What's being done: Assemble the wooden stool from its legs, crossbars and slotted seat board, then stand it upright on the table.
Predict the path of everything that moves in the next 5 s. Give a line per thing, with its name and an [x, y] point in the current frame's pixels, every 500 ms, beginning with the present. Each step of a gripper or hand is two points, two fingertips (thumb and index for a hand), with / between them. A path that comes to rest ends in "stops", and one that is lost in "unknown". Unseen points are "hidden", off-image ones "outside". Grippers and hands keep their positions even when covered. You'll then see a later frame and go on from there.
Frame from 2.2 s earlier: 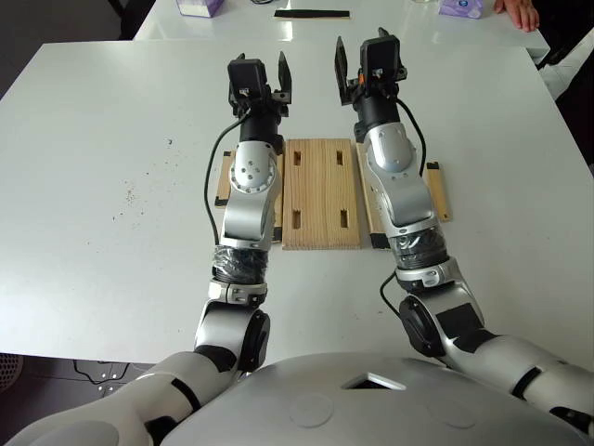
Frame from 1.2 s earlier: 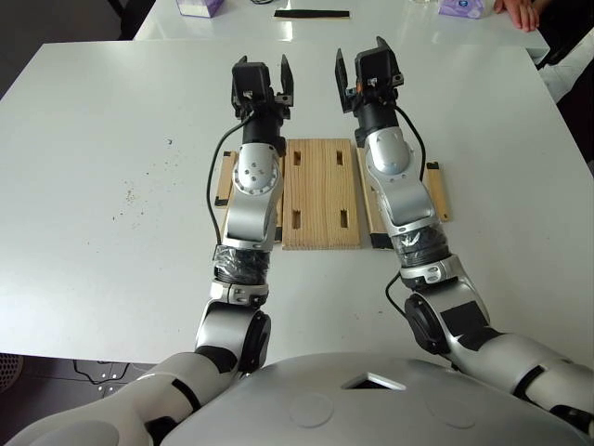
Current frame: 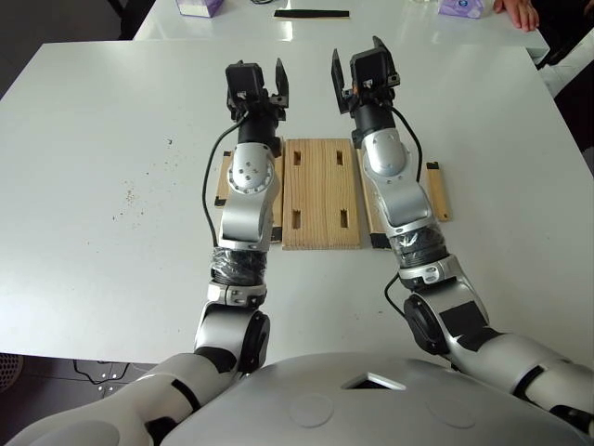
short wooden crossbar: [226, 177] [226, 177] [226, 177] [226, 177] [225, 178] [223, 179] [218, 179] [228, 39] [272, 35] [325, 74] [350, 101]
left gripper: [240, 60]/[278, 58] [194, 130]/[228, 130] [193, 164]/[224, 166] [202, 160]/[231, 166] [210, 170]/[237, 175] [209, 191]/[235, 196] [205, 194]/[224, 196] [221, 48]/[238, 43] [256, 60]/[272, 63] [293, 122]/[309, 136] [280, 110]/[297, 116]
right gripper: [335, 48]/[374, 36] [341, 47]/[381, 35] [340, 50]/[380, 37] [334, 51]/[374, 39] [334, 53]/[374, 40] [341, 56]/[380, 45] [346, 57]/[385, 49] [297, 35]/[323, 25] [302, 25]/[322, 17] [324, 19]/[340, 15] [347, 64]/[357, 55]
human hand on the right: [496, 12]/[518, 27] [497, 11]/[518, 27] [502, 8]/[519, 26] [528, 28]/[537, 45] [577, 74]/[576, 85] outside outside outside outside outside outside

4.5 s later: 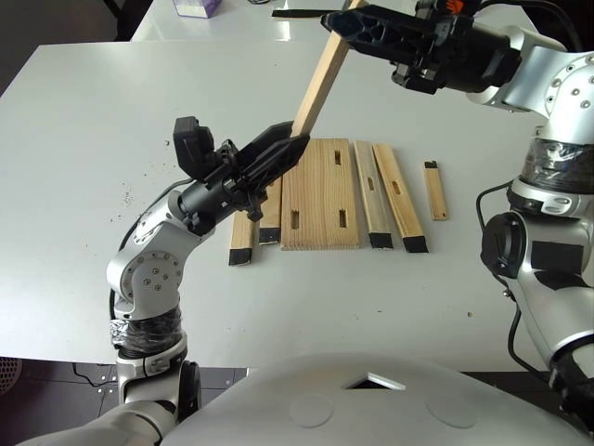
short wooden crossbar: [325, 74] [350, 101] [376, 127] [401, 153] [405, 165] [407, 171] stops
left gripper: [293, 122]/[309, 136] [280, 110]/[297, 116] [267, 98]/[286, 97] [254, 85]/[274, 78] [248, 98]/[266, 91] [247, 105]/[265, 98] [251, 107]/[270, 101] [251, 106]/[270, 100] [246, 109]/[265, 103] stops
right gripper: [324, 19]/[340, 15] [347, 64]/[357, 55] [371, 109]/[375, 96] [394, 154]/[393, 137] [398, 166]/[396, 149] [401, 170]/[399, 154] [402, 168]/[401, 153] [404, 168]/[405, 151] [406, 172]/[412, 147] [359, 120]/[372, 92] [365, 130]/[381, 108]

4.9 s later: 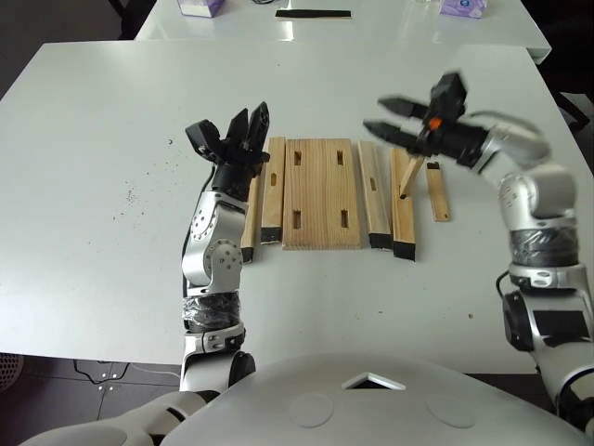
short wooden crossbar: [410, 172] [410, 168] [410, 164] [410, 161] [418, 126] [406, 64] [371, 1] [364, 4] [375, 17] [370, 31] [359, 27]
wooden leg with black tip: [401, 203] [400, 199] [400, 195] [399, 191] [407, 165] [399, 103] [370, 34] [352, 42] [330, 64] [309, 82] [303, 80]
left gripper: [246, 108]/[265, 101] [245, 115]/[263, 108] [244, 121]/[262, 115] [243, 128]/[261, 122] [236, 124]/[254, 116] [248, 72]/[261, 68] [279, 7]/[277, 0] [297, 25]/[289, 1] [306, 35]/[310, 10] [306, 39]/[315, 24] [300, 44]/[308, 30]
right gripper: [363, 124]/[378, 101] [373, 154]/[392, 136] [383, 184]/[406, 170] [394, 215]/[420, 204] [405, 189]/[429, 181] [407, 130]/[428, 126] [402, 69]/[421, 65] [402, 89]/[420, 79] [399, 123]/[412, 108] [393, 139]/[402, 121] [384, 130]/[394, 112]
human hand on the right: outside outside outside [533, 11]/[528, 18] [538, 6]/[540, 12] [541, 3]/[548, 9] outside outside outside outside outside

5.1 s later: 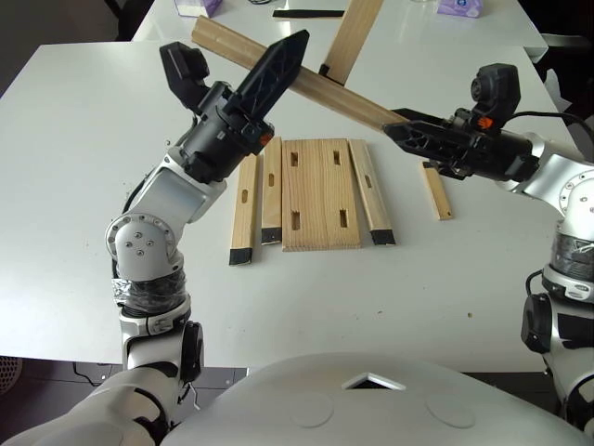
short wooden crossbar: [356, 26] [318, 112] [308, 153] [317, 164] [322, 170] [327, 186] [335, 193] [338, 196] stops
wooden leg with black tip: [302, 79] [256, 135] [244, 162] [255, 168] [262, 172] [270, 183] [277, 197] [280, 203] stops
left gripper: [299, 45]/[307, 31] [267, 104]/[275, 122] [262, 134]/[269, 163] [275, 142]/[280, 171] [282, 147]/[286, 174] [293, 164]/[293, 193] [298, 189]/[302, 218] [258, 208]/[268, 239] [216, 201]/[241, 206] [226, 218]/[254, 212] [235, 234]/[261, 230]
right gripper: [382, 128]/[393, 111] [390, 143]/[401, 128] [390, 151]/[402, 137] [386, 155]/[399, 141] [384, 155]/[397, 143] [378, 166]/[391, 153] [373, 177]/[386, 164] [379, 178]/[393, 167] [385, 173]/[400, 164] [385, 177]/[401, 169] [384, 188]/[401, 179]

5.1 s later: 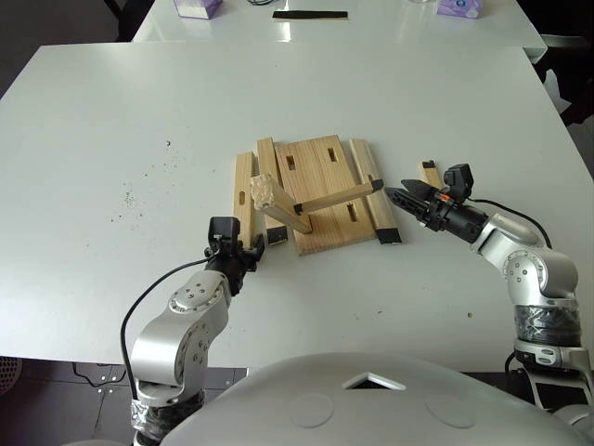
short wooden crossbar: [339, 197] [339, 197] [339, 197] [339, 197] [339, 197] [338, 196] [338, 196] [338, 196] [338, 196] [332, 200] [309, 207]
wooden leg with black tip: [280, 204] [280, 204] [280, 204] [280, 204] [281, 205] [281, 207] [281, 207] [281, 207] [281, 207] [273, 209] [247, 209]
wooden leg with black tip: [242, 209] [228, 200] [247, 95] [285, 28] [330, 48] [339, 51] [338, 37] [351, 43] [396, 100] [397, 143] [389, 176]
slotted wooden seat board: [322, 194] [322, 194] [322, 194] [322, 194] [322, 194] [320, 194] [320, 194] [320, 194] [320, 194] [318, 196] [308, 199]
left gripper: [236, 237]/[262, 234] [218, 229]/[239, 228] [233, 125]/[261, 131] [259, 71]/[290, 86] [283, 118]/[310, 143] [287, 120]/[313, 148] [282, 99]/[307, 128] [238, 55]/[260, 70] [160, 35]/[177, 21] [157, 64]/[173, 49] [158, 88]/[173, 73]
right gripper: [384, 190]/[401, 181] [414, 133]/[437, 130] [395, 52]/[416, 51] [376, 0]/[393, 0] [377, 0]/[390, 0] [385, 0]/[399, 0] [394, 0]/[408, 0] outside [390, 71]/[394, 46] [394, 124]/[395, 98] [391, 166]/[388, 139]

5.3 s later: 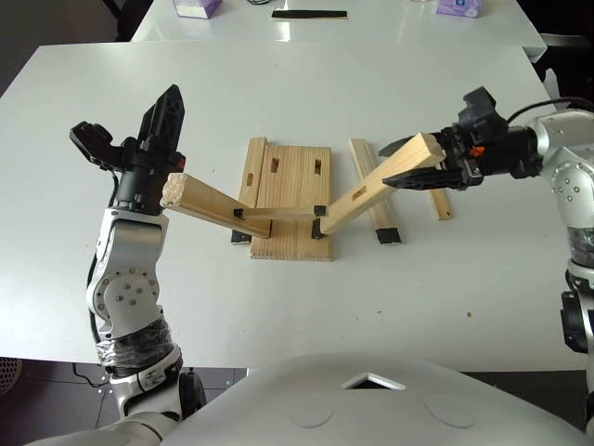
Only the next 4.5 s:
short wooden crossbar: [280, 213] [287, 193] [289, 193] [291, 192] [292, 191] [292, 188] [291, 178] [290, 168] stops
wooden leg with black tip: [216, 207] [226, 193] [229, 191] [231, 188] [233, 188] [233, 185] [233, 174] [234, 164] stops
wooden leg with black tip: [376, 187] [368, 174] [363, 168] [358, 162] [351, 161] [347, 163] [348, 159] stops
slotted wooden seat board: [294, 202] [293, 190] [293, 189] [293, 188] [292, 184] [292, 176] [297, 174] [301, 171] [302, 167] [300, 165]
left gripper: [162, 98]/[175, 85] [173, 114]/[186, 100] [184, 124]/[200, 111] [196, 133]/[213, 121] [207, 148]/[224, 136] [223, 157]/[240, 146] [250, 145]/[272, 140] [277, 133]/[305, 135] [291, 127]/[322, 132] [275, 117]/[307, 119]
right gripper: [381, 181]/[378, 153] [367, 176]/[362, 145] [360, 167]/[356, 138] [353, 158]/[349, 131] [344, 160]/[340, 132] [337, 168]/[334, 138] [338, 162]/[336, 134] [338, 157]/[338, 129] [336, 156]/[337, 128] [334, 161]/[335, 132]

